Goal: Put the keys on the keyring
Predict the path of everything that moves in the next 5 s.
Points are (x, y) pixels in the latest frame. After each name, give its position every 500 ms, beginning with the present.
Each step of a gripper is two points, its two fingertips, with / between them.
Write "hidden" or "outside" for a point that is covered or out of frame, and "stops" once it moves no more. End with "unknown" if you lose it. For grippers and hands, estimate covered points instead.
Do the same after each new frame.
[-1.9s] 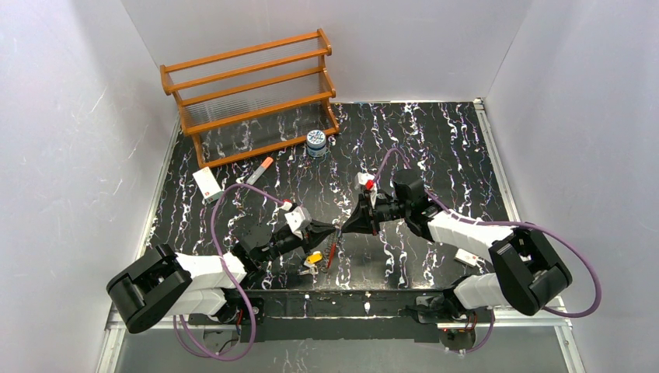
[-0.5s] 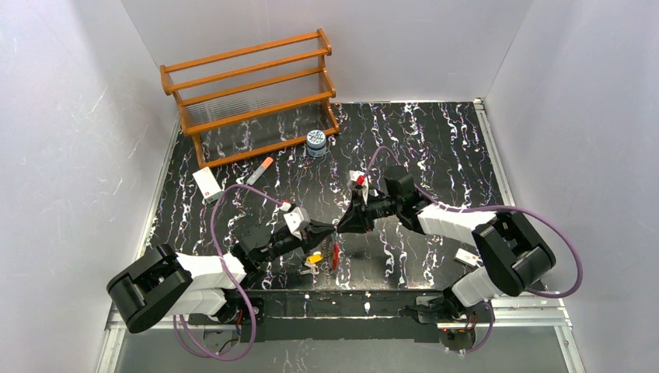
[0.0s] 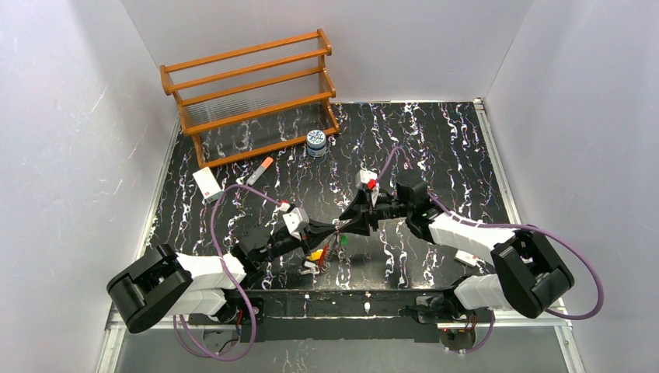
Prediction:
key with yellow tag: (314, 260) (314, 260) (314, 260) (313, 261) (312, 263) (310, 265) (304, 268) (304, 268) (304, 268) (308, 267) (313, 262)
key with green tag: (343, 239) (339, 239) (340, 240) (340, 242) (338, 244) (337, 246) (335, 251) (336, 251) (336, 249) (341, 245) (342, 239)
robot's right gripper: (339, 229)/(339, 218) (338, 229)/(338, 229) (339, 230)/(339, 228) (337, 228)/(336, 226) (338, 228)/(338, 228) (343, 230)/(343, 230) (342, 236)/(342, 236) (343, 236)/(343, 236) (342, 231)/(343, 216) (346, 232)/(347, 221) (345, 232)/(344, 230)

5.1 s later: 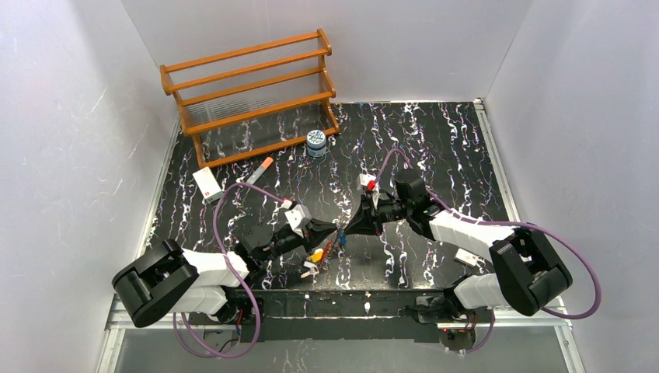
large metal keyring with red grip: (328, 248) (328, 248) (328, 248) (328, 248) (328, 248) (328, 248) (329, 248) (330, 249) (333, 255) (339, 259) (341, 262)
key with blue tag: (343, 240) (342, 240) (343, 240) (342, 240) (340, 240) (339, 240) (339, 241) (340, 241) (351, 243) (355, 247) (363, 251)
robot's left gripper: (337, 226)/(337, 226) (337, 226)/(337, 226) (337, 227)/(337, 227) (336, 227)/(336, 227) (336, 227)/(336, 227) (337, 227)/(337, 227) (337, 227)/(337, 227) (337, 227)/(337, 227) (332, 218)/(341, 234) (327, 212)/(343, 234) (312, 215)/(332, 224)
robot's right gripper: (344, 231)/(344, 230) (343, 230)/(342, 224) (342, 230)/(342, 230) (340, 230)/(340, 230) (340, 231)/(341, 219) (342, 230)/(342, 222) (339, 229)/(339, 221) (338, 225)/(338, 225) (347, 228)/(347, 228) (353, 235)/(354, 228) (353, 219)/(371, 200)

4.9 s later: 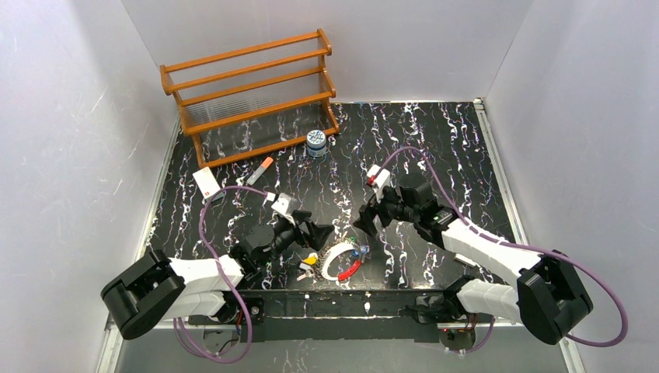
large metal keyring with red grip: (341, 262) (342, 262) (343, 262) (337, 255) (332, 249) (329, 243) stops
key with yellow tag: (308, 266) (308, 266) (308, 266) (306, 265) (303, 262) (300, 259) stops
key with green tag: (353, 242) (352, 241) (352, 241) hidden hidden (347, 230) stops
robot's left gripper: (313, 214)/(333, 224) (320, 227)/(336, 234) (345, 252)/(353, 257) (336, 257)/(338, 258) (327, 245)/(327, 245) (327, 239)/(329, 241) (327, 234)/(331, 237) (329, 222)/(333, 224) stops
robot's right gripper: (353, 223)/(369, 201) (353, 220)/(374, 214) (353, 227)/(368, 226) (353, 234)/(366, 235) (351, 238)/(362, 239) (350, 232)/(361, 232) (349, 225)/(357, 225) (349, 226)/(352, 226) (347, 226)/(349, 227) (346, 228)/(350, 228) (348, 230)/(354, 231)

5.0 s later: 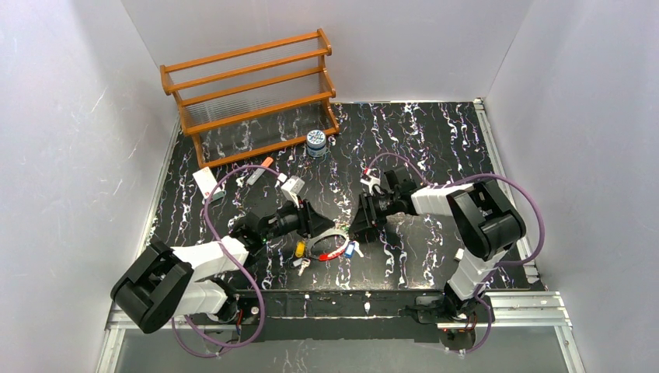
robot's left gripper: (330, 220)/(334, 221) (330, 222)/(334, 223) (330, 221)/(335, 223) (330, 221)/(335, 223) (330, 220)/(334, 222) (340, 220)/(345, 221) (343, 222)/(349, 222) (343, 223)/(349, 223) (351, 223)/(356, 224) (343, 229)/(350, 229) (341, 224)/(348, 224)
robot's right gripper: (349, 231)/(355, 231) (346, 236)/(351, 237) (340, 237)/(346, 237) (344, 233)/(352, 233) (348, 218)/(356, 218) (348, 225)/(350, 225) (344, 244)/(345, 244) (351, 223)/(355, 224) (350, 231)/(353, 232) (348, 238)/(350, 239) (348, 239)/(350, 240)

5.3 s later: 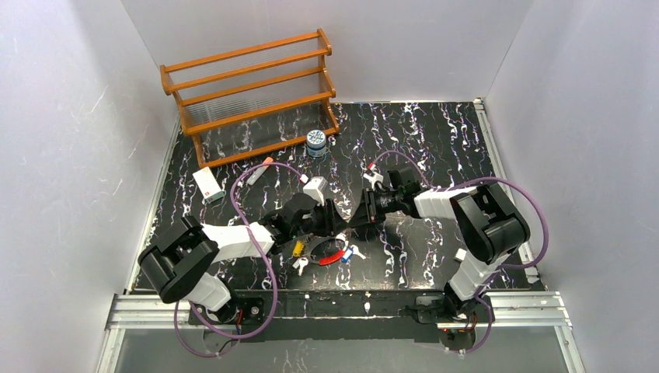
robot's left gripper: (340, 223)/(347, 223) (340, 226)/(347, 226) (341, 226)/(346, 226) (341, 227)/(345, 227) (340, 232)/(342, 232) (341, 240)/(345, 241) (338, 233)/(342, 239) (341, 241)/(342, 246) stops
robot's right gripper: (347, 225)/(350, 226) (346, 231)/(349, 232) (345, 240)/(347, 240) (341, 251)/(343, 251) (343, 241)/(344, 241) (348, 243)/(351, 243) (351, 238)/(355, 237) stops

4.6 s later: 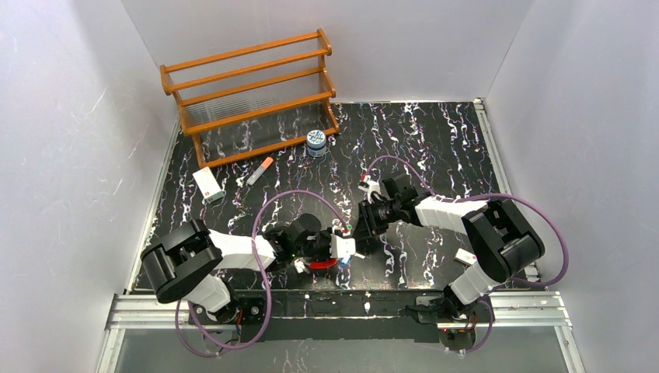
robot's right gripper: (351, 239)/(355, 238) (350, 239)/(354, 238) (347, 238)/(351, 237) (342, 239)/(346, 238) (339, 237)/(345, 236) (341, 237)/(348, 236) (337, 237)/(342, 237) (334, 231)/(339, 231) (341, 234)/(346, 233) (338, 240)/(342, 237) (340, 235)/(340, 235)

